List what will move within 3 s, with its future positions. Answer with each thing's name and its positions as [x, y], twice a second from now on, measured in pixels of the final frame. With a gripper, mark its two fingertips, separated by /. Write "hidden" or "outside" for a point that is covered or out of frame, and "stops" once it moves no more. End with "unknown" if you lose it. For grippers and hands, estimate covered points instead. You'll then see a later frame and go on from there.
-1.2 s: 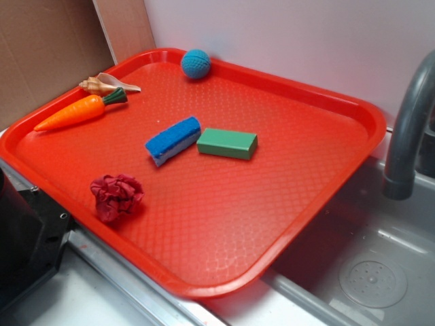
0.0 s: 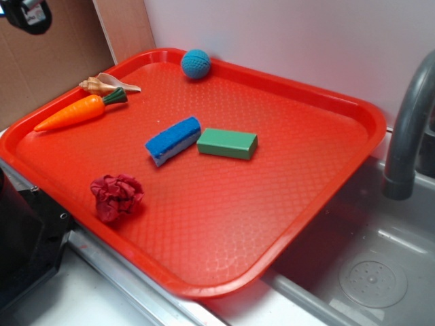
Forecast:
orange toy carrot: [81, 111] [81, 111] [82, 111] [83, 112] [88, 111] [50, 41] [60, 2]
robot's right gripper: [15, 11]/[43, 24] [55, 55]/[64, 63] [65, 81]/[71, 95] [76, 113]/[83, 131] [84, 109]/[95, 120] [46, 48]/[67, 51] outside

